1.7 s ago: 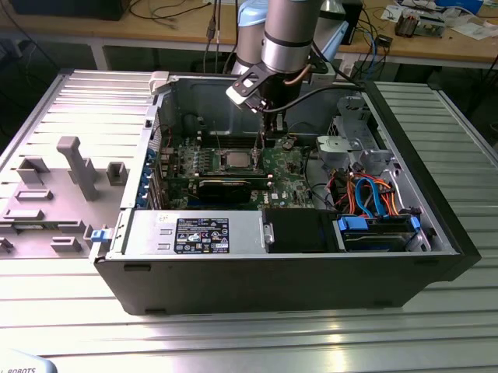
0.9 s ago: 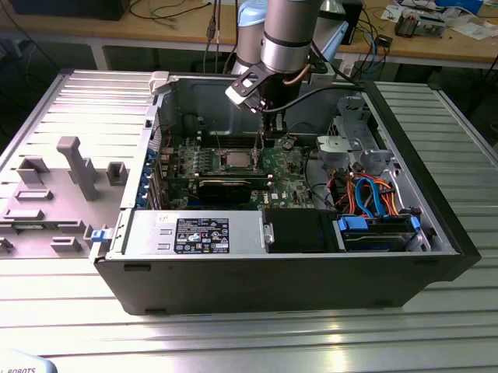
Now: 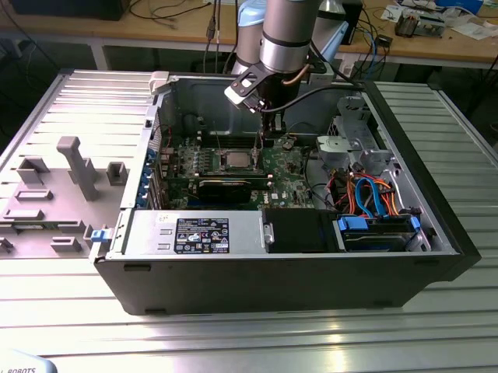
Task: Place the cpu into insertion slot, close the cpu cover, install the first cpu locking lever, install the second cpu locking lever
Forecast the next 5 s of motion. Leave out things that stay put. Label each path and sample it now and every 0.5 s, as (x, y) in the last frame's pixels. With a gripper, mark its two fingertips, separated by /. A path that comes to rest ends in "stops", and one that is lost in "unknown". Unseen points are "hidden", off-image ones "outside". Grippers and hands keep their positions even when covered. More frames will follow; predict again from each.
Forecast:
metal CPU socket cover: (257, 149) (257, 149) (257, 149) (256, 149) (256, 149) (255, 149) (250, 152) (244, 155) (238, 159) stops

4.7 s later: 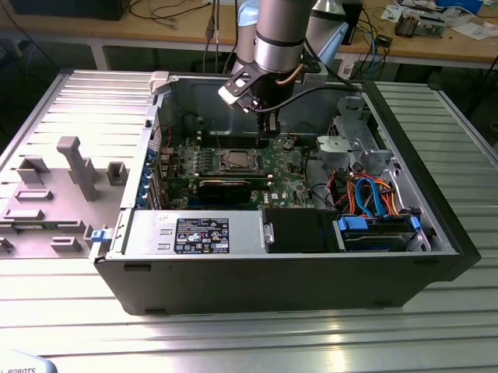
gripper: (262, 146)/(262, 146) (262, 146)/(262, 146) (260, 146)/(260, 146) (258, 146)/(258, 145) (256, 146)/(256, 145) (254, 146)/(254, 145) (252, 146)/(252, 145) (249, 146)/(249, 145) (247, 146)/(247, 145) (246, 146)/(246, 145) (241, 147)/(241, 147)

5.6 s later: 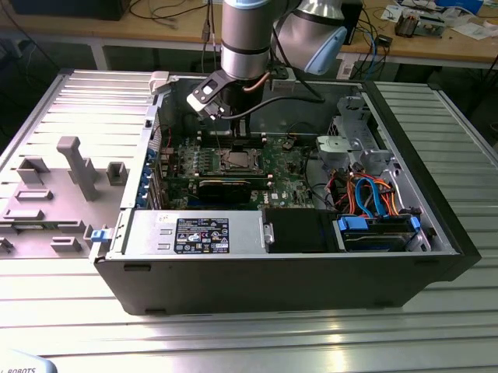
gripper: (237, 151)/(237, 150) (237, 151)/(237, 151) (237, 151)/(237, 151) (237, 150)/(237, 150) (237, 147)/(237, 147) (237, 142)/(237, 142) stops

